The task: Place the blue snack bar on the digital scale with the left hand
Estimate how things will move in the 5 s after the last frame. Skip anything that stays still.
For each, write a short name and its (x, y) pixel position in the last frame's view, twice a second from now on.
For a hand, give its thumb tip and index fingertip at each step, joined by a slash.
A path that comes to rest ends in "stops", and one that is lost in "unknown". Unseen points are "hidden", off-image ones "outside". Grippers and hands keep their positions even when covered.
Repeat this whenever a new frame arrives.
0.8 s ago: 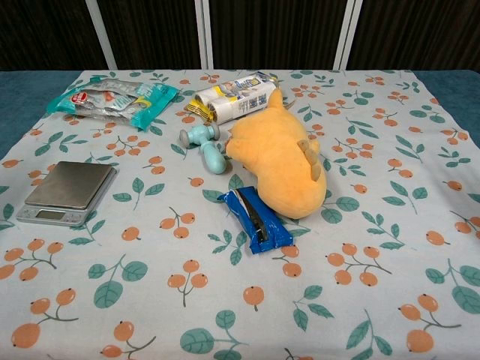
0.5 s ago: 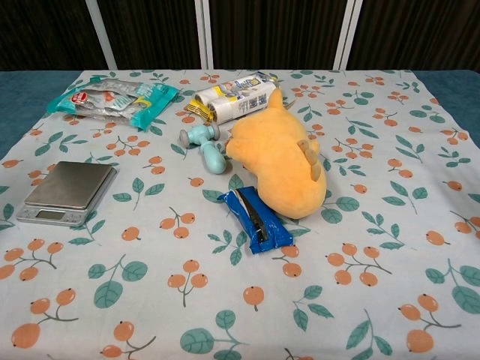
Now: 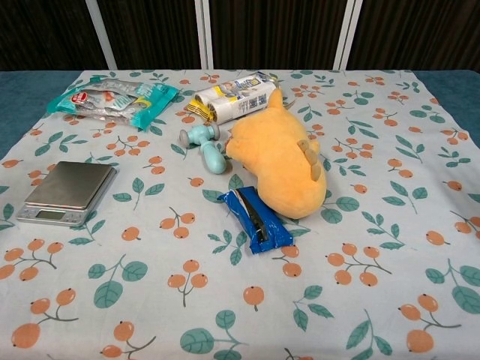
blue snack bar: (255, 220) (255, 220) (255, 220) (255, 220) (254, 220) (252, 223) (252, 227) (250, 228) (212, 189) (138, 148) (64, 148)
orange plush toy: (279, 157) (279, 157) (279, 157) (279, 157) (279, 158) (277, 163) (275, 165) (271, 165) (278, 159) (274, 159) (272, 160)
left robot hand: outside outside (33, 124)/(92, 52) (130, 178)/(186, 118) (210, 223)/(262, 175) (220, 235)/(266, 193) (223, 238)/(266, 200) (224, 234)/(256, 205) (189, 195)/(211, 170) (115, 157)/(136, 131) (43, 158)/(62, 133)

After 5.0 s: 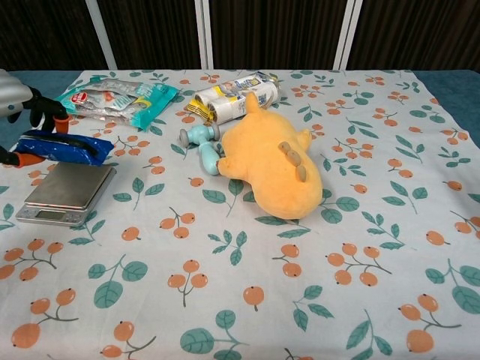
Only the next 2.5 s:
blue snack bar: (64, 148) (55, 168) (61, 170) (63, 173) (60, 177) (59, 179)
left robot hand: (43, 158)/(62, 133) (33, 177)/(53, 154) (36, 179)/(64, 154) (33, 181)/(72, 147) (15, 164)/(57, 113) (0, 139)/(29, 78)

